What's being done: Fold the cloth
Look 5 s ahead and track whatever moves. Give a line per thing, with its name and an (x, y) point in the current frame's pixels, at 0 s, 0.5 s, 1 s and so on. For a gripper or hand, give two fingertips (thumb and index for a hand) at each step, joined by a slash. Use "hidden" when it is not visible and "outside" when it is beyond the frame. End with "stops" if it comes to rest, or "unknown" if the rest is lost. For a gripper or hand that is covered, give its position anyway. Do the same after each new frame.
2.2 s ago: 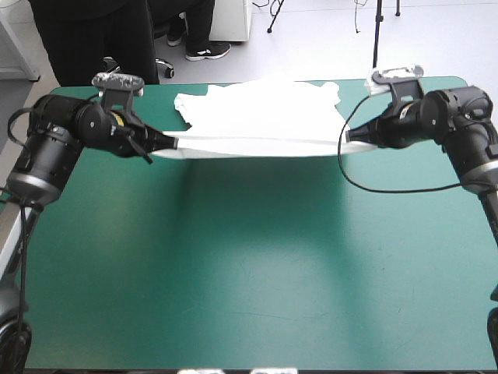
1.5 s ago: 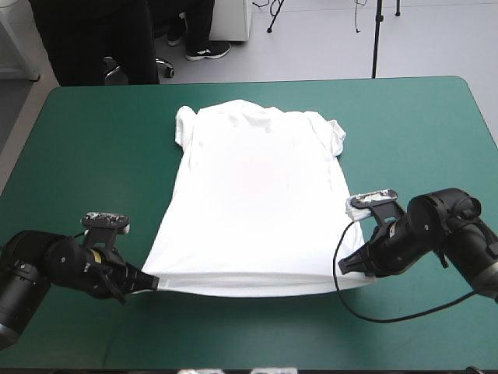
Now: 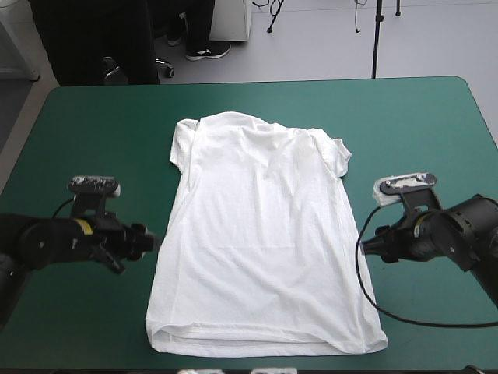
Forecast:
white T-shirt: (264, 242) (264, 242) (264, 242) (264, 242) (264, 242) (264, 242) (262, 229) (257, 194) (263, 186) (263, 170) (258, 137)
left gripper: (158, 238)/(152, 249) (168, 212)/(169, 222) (177, 187)/(186, 195) (176, 190)/(184, 195) (178, 192)/(182, 195) (178, 192)/(182, 195) (172, 173)/(176, 176) (144, 138)/(146, 141) (121, 133)/(122, 138) (135, 106)/(136, 110) (160, 65)/(161, 69)
right gripper: (379, 232)/(387, 259) (357, 202)/(364, 226) (335, 172)/(341, 194) (339, 175)/(342, 194) (335, 185)/(333, 202) (338, 195)/(334, 203) (337, 172)/(334, 174) (356, 129)/(355, 132) (392, 115)/(392, 120) (386, 100)/(385, 105) (361, 82)/(360, 86)

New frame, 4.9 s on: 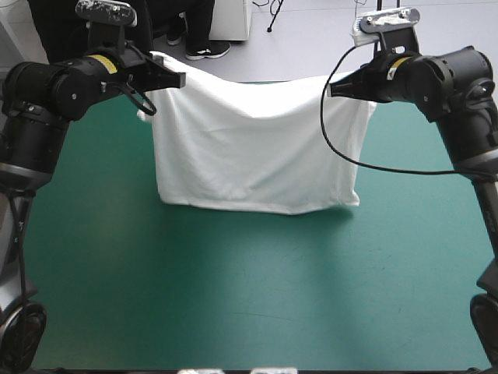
white T-shirt: (256, 143) (266, 120) (268, 179) (268, 201) (265, 220) (266, 226) stops
left gripper: (158, 62)/(159, 66) (167, 83)/(168, 87) (167, 193)/(170, 196) (167, 236)/(170, 238) (163, 265)/(166, 267) (156, 256)/(166, 262) (155, 202)/(153, 224) (146, 184)/(145, 203) (158, 209)/(167, 215) (165, 198)/(169, 200) (201, 211)/(204, 212)
right gripper: (360, 79)/(359, 83) (366, 95)/(366, 99) (361, 177)/(358, 180) (361, 232)/(358, 234) (364, 267)/(361, 269) (374, 256)/(364, 266) (372, 208)/(379, 232) (378, 194)/(387, 220) stops
human hand: outside outside outside outside outside outside outside outside (206, 21)/(202, 26) (254, 28)/(248, 33) outside

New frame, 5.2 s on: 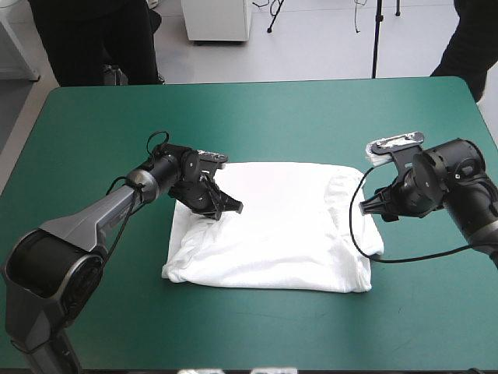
left gripper: (214, 217)/(218, 218) (202, 217)/(226, 225) (203, 198)/(216, 212) (204, 178)/(205, 198) (205, 158)/(195, 184) (202, 157)/(191, 183) (198, 155)/(187, 183) (194, 154)/(183, 182) (180, 199)/(173, 224) (163, 263)/(164, 281) (166, 269)/(174, 281)
right gripper: (381, 192)/(389, 220) (375, 205)/(383, 228) (376, 214)/(382, 235) (378, 224)/(382, 241) (379, 233)/(381, 248) (354, 234)/(353, 242) (335, 234)/(330, 237) (343, 225)/(329, 233) (363, 224)/(356, 242) (383, 233)/(391, 261) (379, 253)/(387, 281)

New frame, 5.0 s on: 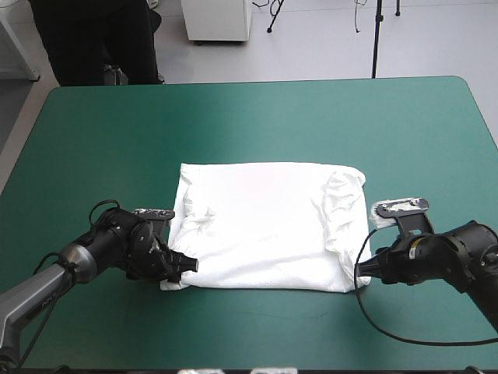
white T-shirt: (268, 227) (268, 227) (268, 227) (268, 227) (268, 227) (268, 222) (268, 221) (269, 197) stops
left gripper: (166, 269)/(174, 281) (170, 274)/(176, 279) (172, 276)/(176, 278) (172, 275)/(176, 278) (171, 274)/(175, 277) (163, 260)/(166, 262) (165, 245)/(168, 247) (173, 197)/(175, 200) (180, 174)/(182, 177) (189, 169)/(188, 177) (200, 168)/(194, 181)
right gripper: (381, 252)/(388, 281) (364, 262)/(372, 289) (358, 270)/(363, 292) (358, 276)/(360, 289) (362, 282)/(361, 286) (367, 264)/(368, 268) (366, 254)/(367, 258) (363, 199)/(364, 203) (348, 178)/(349, 181) (368, 169)/(369, 179) (397, 162)/(399, 180)

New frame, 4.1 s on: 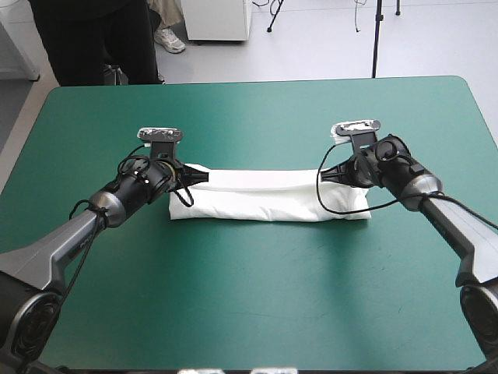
white T-shirt: (270, 196) (270, 196) (270, 196) (270, 196) (270, 196) (270, 196) (270, 195) (270, 195) (269, 189) (268, 185) (261, 182)
left gripper: (181, 170)/(184, 173) (192, 169)/(190, 178) (202, 168)/(196, 182) (212, 167)/(203, 187) (246, 190)/(244, 197) (260, 195)/(262, 198) (264, 198)/(267, 201) (266, 200)/(268, 202) (266, 200)/(268, 203) (261, 197)/(263, 200) (237, 160)/(239, 163)
right gripper: (345, 175)/(346, 178) (374, 167)/(376, 179) (403, 160)/(405, 180) (430, 154)/(433, 181) (393, 177)/(395, 201) (367, 179)/(364, 199) (354, 182)/(350, 197) (350, 184)/(347, 193) (347, 165)/(345, 171) (346, 152)/(345, 157) (327, 148)/(325, 153)

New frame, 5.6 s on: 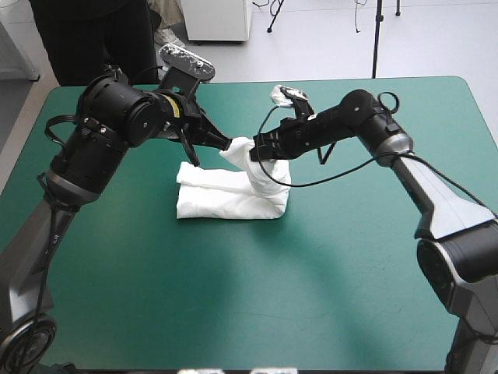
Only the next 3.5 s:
white T-shirt: (238, 186) (222, 197) (222, 197) (222, 197) (222, 197) (220, 198) (284, 199) (404, 205)
left gripper: (200, 135)/(201, 139) (196, 136)/(197, 140) (174, 114)/(173, 118) (163, 103)/(162, 108) (164, 103)/(162, 108) (167, 104)/(166, 108) stops
right gripper: (254, 150)/(252, 156) (192, 160)/(187, 169) (259, 159)/(258, 175) (278, 164)/(275, 184) (261, 176)/(254, 193) (254, 195)/(251, 202) (318, 194)/(316, 199) (444, 213)/(442, 217)

